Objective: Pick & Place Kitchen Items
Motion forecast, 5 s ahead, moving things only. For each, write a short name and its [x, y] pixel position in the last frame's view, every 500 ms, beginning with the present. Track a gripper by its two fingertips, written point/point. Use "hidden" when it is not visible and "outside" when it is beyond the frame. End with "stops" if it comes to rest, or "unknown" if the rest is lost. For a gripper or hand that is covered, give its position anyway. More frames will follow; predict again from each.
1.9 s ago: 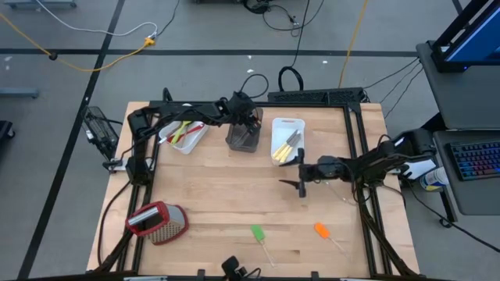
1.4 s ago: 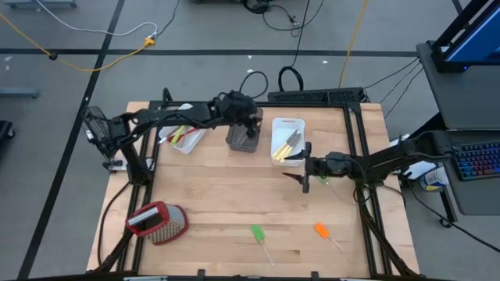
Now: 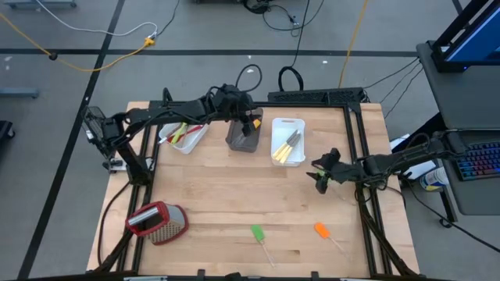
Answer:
green silicone brush with clear handle: [334, 188] [334, 187] [333, 187] [332, 187] [328, 190] [324, 194] [320, 197] [318, 199] [317, 202] stops
robot's right gripper: [307, 173]/[312, 163] [317, 176]/[323, 167] [317, 178]/[322, 169] [320, 174]/[322, 171] [318, 173]/[319, 172] [313, 179]/[318, 173] [315, 183]/[320, 177] [320, 183]/[321, 182] [313, 182]/[313, 182] [313, 192]/[315, 190] [313, 192]/[319, 190]

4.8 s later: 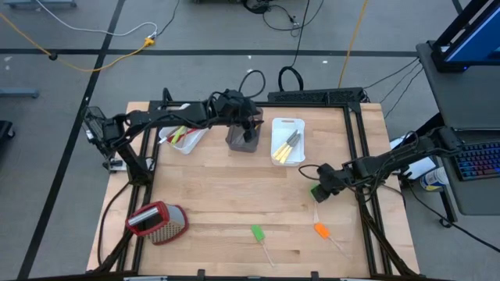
green silicone brush with clear handle: [316, 205] [315, 203] [315, 202] [313, 200] [308, 197] [301, 183] [294, 166] [287, 155] [281, 152] [274, 149] [270, 146]
orange silicone brush with clear handle: [330, 237] [330, 237] [333, 237] [340, 236] stops
robot's left gripper: [260, 113]/[263, 121] [262, 117]/[264, 125] [262, 118]/[264, 126] [262, 118]/[264, 126] [262, 118]/[264, 126] [264, 125]/[266, 133] [268, 139]/[269, 148] [269, 147]/[271, 156] [270, 150]/[271, 159] [270, 149]/[272, 158] [270, 147]/[271, 154]
robot's right gripper: [316, 197]/[321, 194] [312, 193]/[318, 190] [313, 190]/[317, 189] [312, 187]/[312, 187] [305, 184]/[305, 184] [293, 174]/[293, 174] [291, 157]/[291, 157] [288, 143]/[288, 143] [283, 136]/[283, 136] [278, 137]/[278, 137] [277, 135]/[277, 135]

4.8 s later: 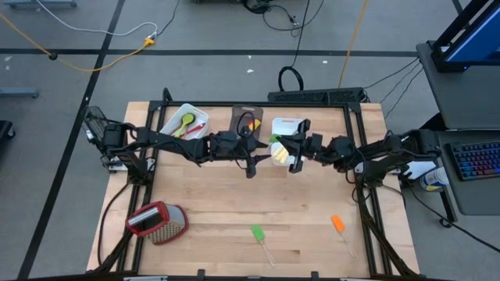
green silicone brush with clear handle: [270, 147] [270, 146] [264, 143] [254, 122] [240, 122] [238, 124] [238, 127] stops
robot's left gripper: [270, 147]/[271, 156] [270, 150]/[270, 151] [267, 147]/[267, 147] [257, 132]/[257, 132] [238, 132]/[239, 132] [237, 135]/[237, 135] [238, 138]/[238, 139] [238, 136]/[239, 137] [237, 133]/[239, 136] [238, 128]/[240, 130] [244, 130]/[246, 133]
robot's right gripper: [277, 136]/[277, 136] [276, 135]/[276, 135] [270, 144]/[272, 138] [269, 150]/[271, 144] [269, 150]/[271, 144] [269, 148]/[271, 141] [269, 146]/[271, 140] [269, 146]/[271, 140] [269, 146]/[271, 140] [269, 152]/[272, 143] [274, 175]/[275, 164]

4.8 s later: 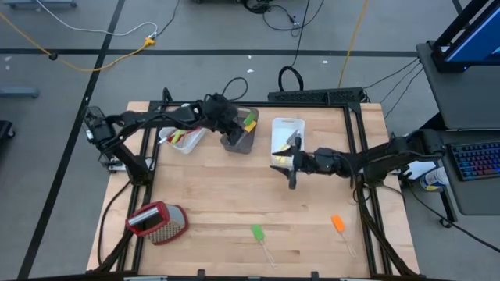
orange silicone brush with clear handle: [344, 235] [344, 235] [344, 235] [344, 235] [344, 236] [345, 236] hidden hidden [314, 203] [299, 183] [282, 159]
robot's left gripper: [241, 128]/[243, 131] [250, 127]/[252, 130] [254, 122]/[256, 125] [255, 121]/[256, 125] [255, 120]/[257, 124] [255, 120]/[257, 124] [255, 120]/[257, 124] [255, 120]/[257, 124] [256, 122]/[257, 125] [261, 139]/[262, 144] [264, 151]/[264, 155]
robot's right gripper: [270, 164]/[272, 153] [279, 188]/[281, 177] [303, 213]/[307, 205] [329, 228]/[338, 224] [334, 225]/[343, 221] [338, 217]/[343, 214] [339, 216]/[341, 215] [331, 210]/[331, 210] [315, 197]/[315, 196] [296, 171]/[297, 171] [284, 152]/[284, 151]

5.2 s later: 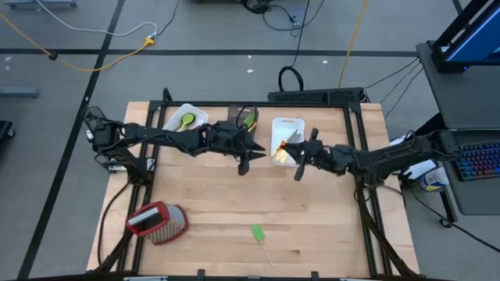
orange silicone brush with clear handle: [277, 151] [274, 140] [272, 138] [265, 135] [256, 131] [248, 129] [241, 127] [239, 128] [240, 132] stops
robot's left gripper: [265, 150]/[265, 155] [269, 141]/[270, 147] [268, 137]/[269, 141] [266, 138]/[267, 139] [253, 126]/[253, 126] [237, 125]/[237, 125] [237, 133]/[237, 133] [237, 130]/[239, 133] [239, 127]/[242, 130] [248, 133]/[249, 138] [255, 162]/[254, 167]
robot's right gripper: [282, 145]/[283, 145] [282, 131]/[283, 131] [279, 131]/[279, 131] [276, 136]/[278, 131] [272, 145]/[275, 138] stops

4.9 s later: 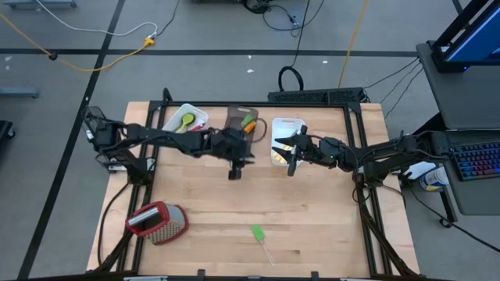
green silicone spatula with clear handle: [263, 244] [263, 244] [263, 244] [263, 244] [266, 242] [271, 237] hidden hidden hidden [236, 134] [239, 128]
robot's left gripper: [254, 156]/[254, 161] [254, 192]/[251, 197] [257, 213]/[249, 224] [262, 227]/[253, 237] [262, 229]/[253, 237] [260, 228]/[258, 230] [261, 221]/[260, 222] [250, 185]/[250, 186] [231, 151]/[232, 152] [227, 134]/[227, 135] [232, 134]/[233, 136]
robot's right gripper: [272, 146]/[275, 139] [272, 147]/[275, 141] [271, 153]/[273, 146] [271, 153]/[273, 147] [271, 153]/[273, 147] [271, 153]/[273, 147] [271, 156]/[273, 150] [271, 163]/[272, 157] stops

